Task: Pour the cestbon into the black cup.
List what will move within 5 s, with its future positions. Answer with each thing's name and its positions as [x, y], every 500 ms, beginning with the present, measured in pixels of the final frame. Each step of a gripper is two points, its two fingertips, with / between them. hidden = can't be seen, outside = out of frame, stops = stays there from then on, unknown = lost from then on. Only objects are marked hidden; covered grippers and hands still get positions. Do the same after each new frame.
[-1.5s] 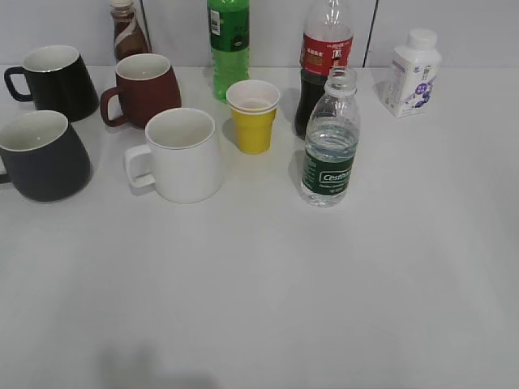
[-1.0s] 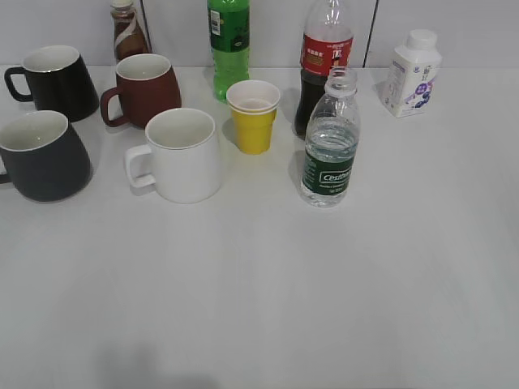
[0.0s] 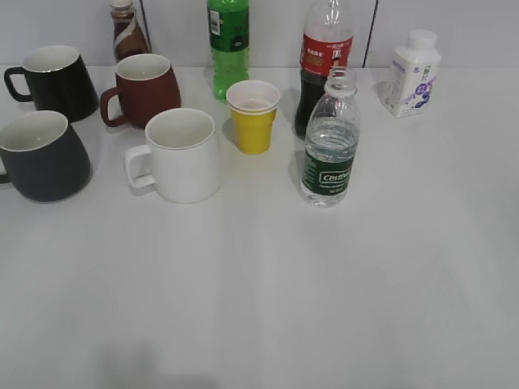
dark gray mug: [42, 156] [42, 156] [42, 156] [42, 156] [42, 156] [42, 156] [41, 151] [38, 134] [36, 105] [43, 101] [54, 116]
left gripper: outside outside outside outside [5, 204]/[0, 166] [12, 195]/[2, 166] [17, 181]/[4, 165] [14, 166]/[3, 151] [6, 142]/[0, 127] [8, 138]/[2, 122] [19, 151]/[11, 131]
right gripper: outside outside outside outside outside outside outside outside outside [350, 163]/[406, 140] [306, 165]/[354, 148]

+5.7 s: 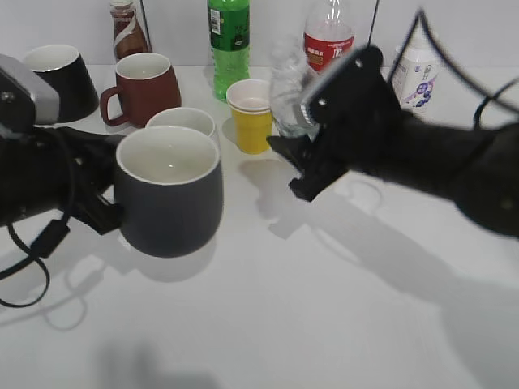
dark gray mug: [166, 191] [175, 196] [183, 200] [184, 203] [184, 205] [185, 206] [182, 194] [126, 126] [67, 118] [54, 143] [61, 159]
clear Cestbon water bottle: [297, 107] [286, 96] [275, 84] [267, 71] [261, 59] [259, 55] [265, 64] [307, 60] [359, 82] [379, 94] [379, 92]
left gripper: [123, 217]/[126, 146] [130, 222]/[135, 147] [136, 226]/[143, 148] [137, 229]/[144, 151] [137, 231]/[144, 152] [137, 231]/[145, 151] [135, 221]/[140, 144] [90, 162]/[80, 102] [47, 153]/[31, 112] [39, 174]/[23, 141] [45, 189]/[23, 151]
right gripper: [268, 142]/[316, 122] [270, 129]/[287, 85] [271, 117]/[258, 48] [273, 100]/[249, 25] [276, 87]/[248, 10] [275, 82]/[248, 7] [260, 96]/[259, 37] [266, 78]/[320, 64] [317, 98]/[373, 87] [335, 117]/[393, 106] [335, 114]/[392, 103]

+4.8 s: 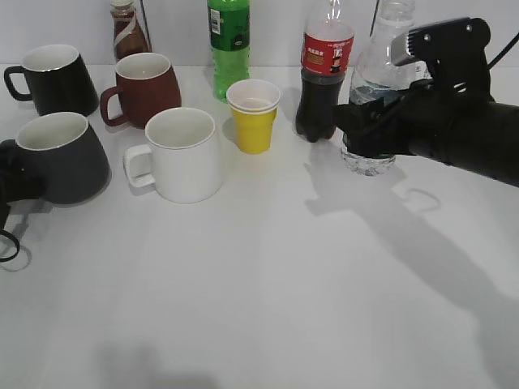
clear Cestbon water bottle: [379, 92] [379, 92] [367, 109] [356, 126] [347, 140] stops
right gripper: [335, 114]/[392, 103] [335, 114]/[392, 103] [325, 126]/[382, 114] [316, 138]/[371, 126] [316, 128]/[368, 113] [331, 83]/[379, 62] outside outside outside outside outside

